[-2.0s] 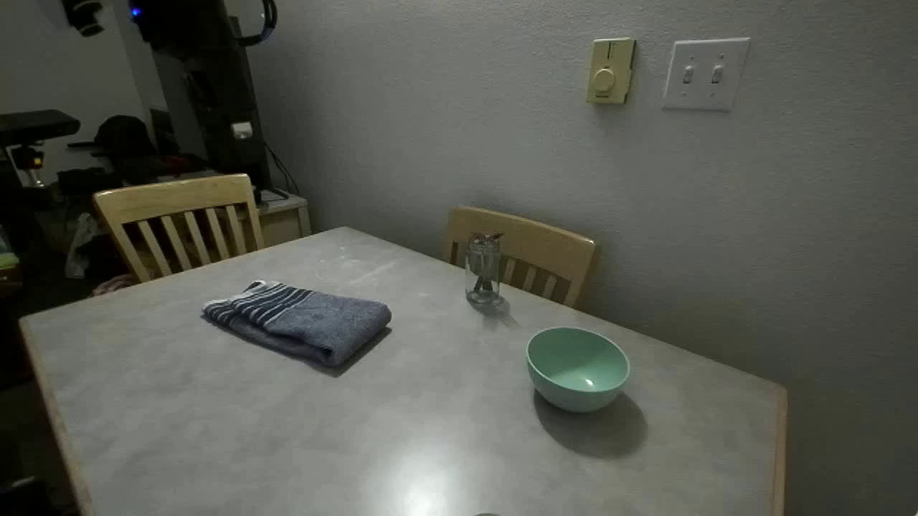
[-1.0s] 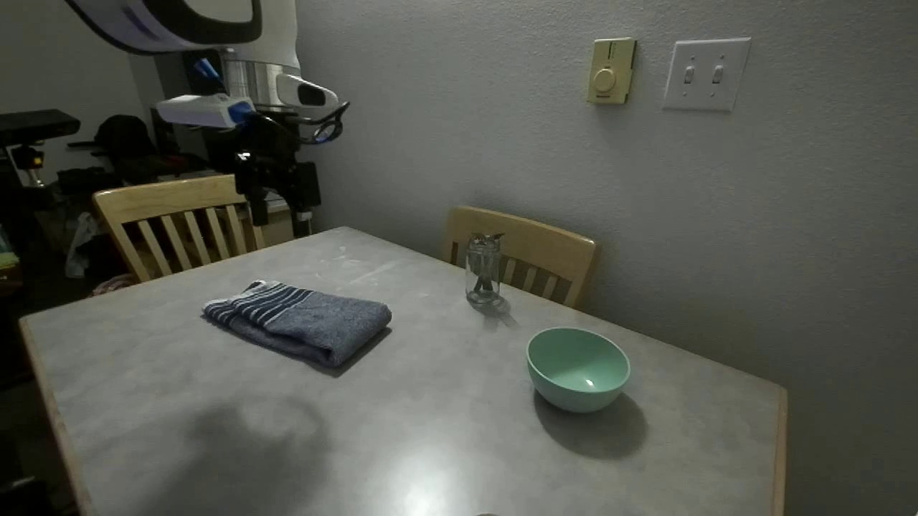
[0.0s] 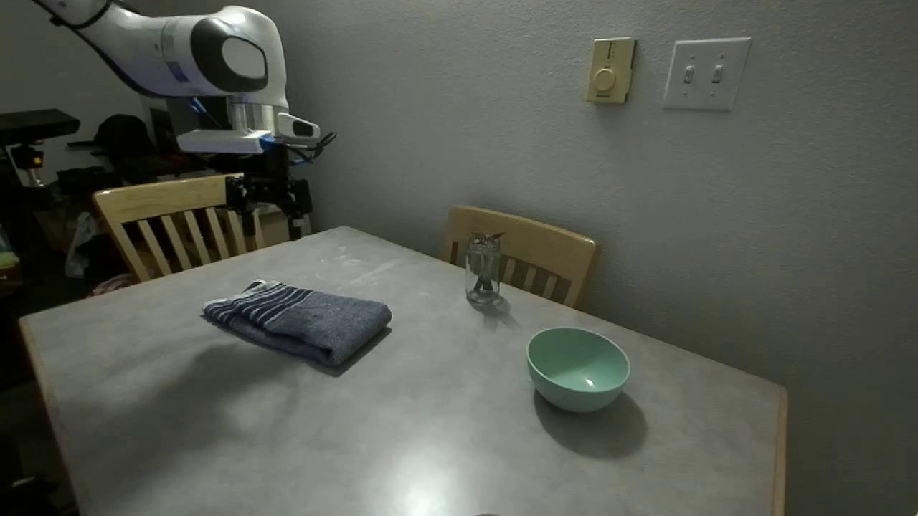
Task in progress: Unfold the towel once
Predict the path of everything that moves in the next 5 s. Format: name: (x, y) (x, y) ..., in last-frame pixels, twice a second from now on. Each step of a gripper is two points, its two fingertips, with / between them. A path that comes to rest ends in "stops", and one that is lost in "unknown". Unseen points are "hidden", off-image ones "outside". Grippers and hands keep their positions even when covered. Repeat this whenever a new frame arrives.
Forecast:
gripper: (295, 238)/(253, 235) (297, 244)/(255, 241) (296, 253)/(255, 250) (295, 272)/(254, 268) (285, 276)/(247, 271) (256, 288)/(230, 285) (258, 291)/(235, 291) (269, 303)/(244, 303) (272, 304)/(247, 306) (273, 301)/(249, 304) (268, 308)/(257, 309)

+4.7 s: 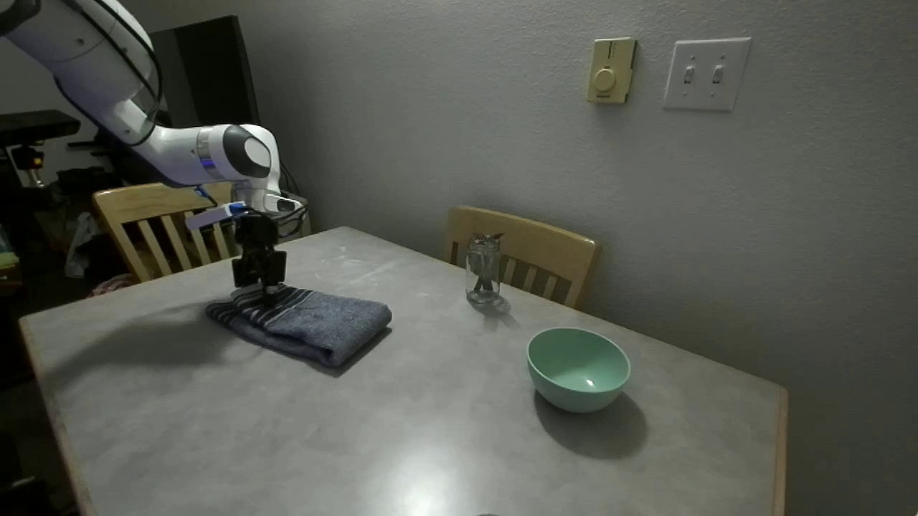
blue striped towel: (300, 322) (305, 318) (314, 303) (322, 287) (325, 284) (326, 284) (323, 287) (320, 290) (318, 293) stops
gripper: (271, 304)/(253, 306) (268, 304)/(265, 304) (284, 278)/(282, 278) (296, 267)/(294, 267) (292, 262)/(289, 262) (291, 260)/(288, 260) (288, 262)/(281, 263) (279, 269)/(276, 269) (293, 267)/(291, 267) (310, 270)/(308, 270) (302, 285)/(301, 285)

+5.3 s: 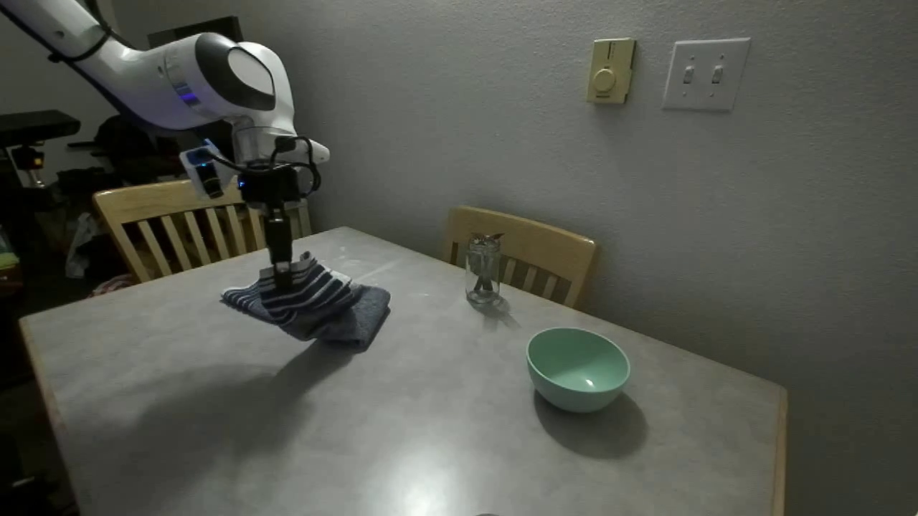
blue striped towel: (313, 301) (300, 311) (298, 319) (309, 327) (335, 317) (355, 334) (379, 368) stops
gripper: (287, 286)/(286, 287) (260, 289)/(260, 289) (261, 293)/(261, 294) (297, 301)/(296, 302) (392, 276)/(390, 277) (450, 287)/(447, 288) (476, 273)/(444, 273) (504, 243)/(429, 244) (456, 276)/(383, 268) (437, 319)/(368, 308) (432, 365)/(379, 357)

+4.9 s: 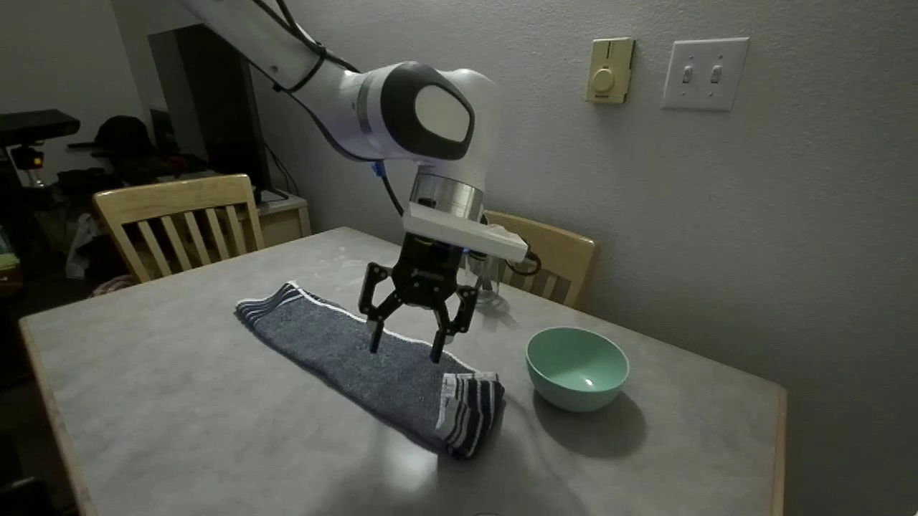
gripper: (434, 359)/(376, 351) (424, 385)/(401, 381) (425, 391)/(425, 391) (418, 376)/(417, 376) (414, 389)/(414, 389) (450, 379)/(450, 379) (454, 384)/(453, 384) (476, 396)/(451, 393) (517, 406)/(456, 400) (548, 417)/(477, 415) (499, 371)/(460, 366)

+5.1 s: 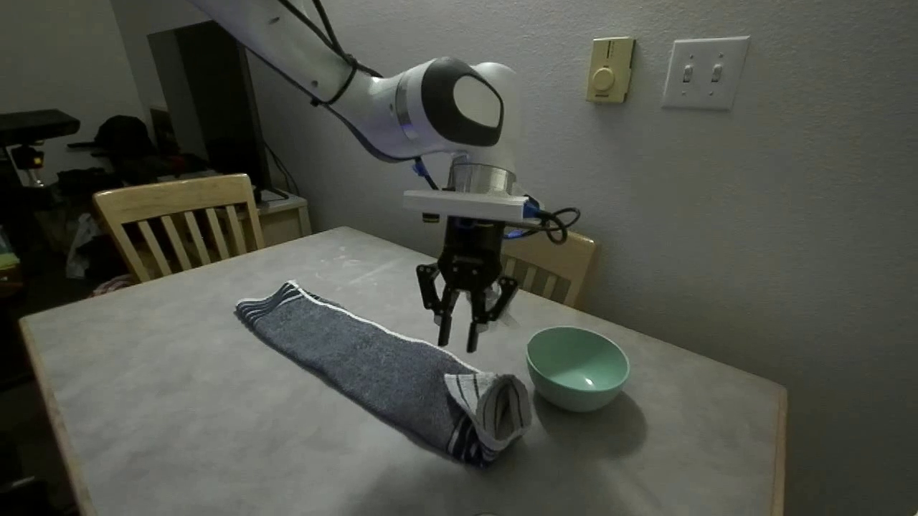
gripper: (475, 353)/(446, 347) (406, 361)/(406, 360) (395, 400)/(394, 400) (424, 387)/(423, 387) (433, 394)/(432, 394) (456, 406)/(455, 405) (469, 417)/(468, 417) (522, 424)/(522, 424) (505, 402)/(505, 402) (455, 369)/(454, 369) (431, 395)/(431, 394)

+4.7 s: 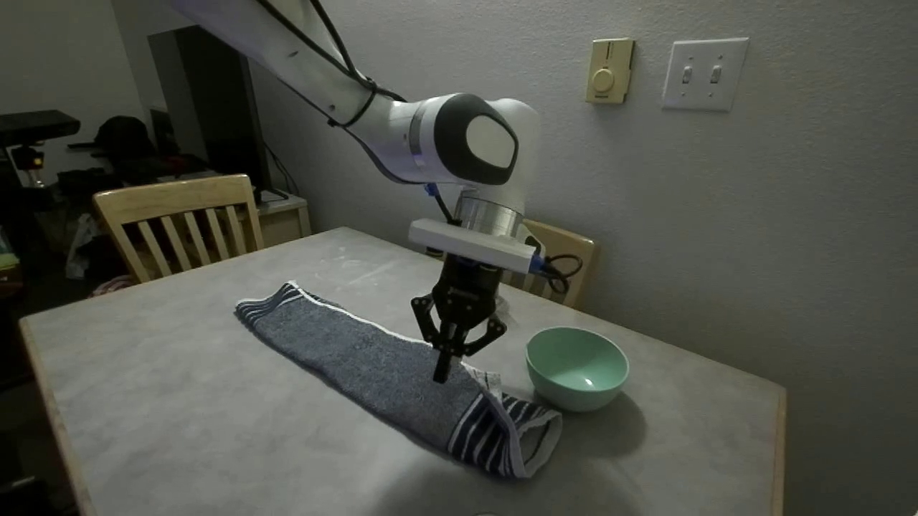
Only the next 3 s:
gripper: (442, 382)/(441, 382) (438, 393)/(437, 393) (473, 389)/(472, 389) (536, 431)/(535, 432) (520, 403)/(519, 403) (409, 328)/(397, 328) (350, 275)/(306, 278)

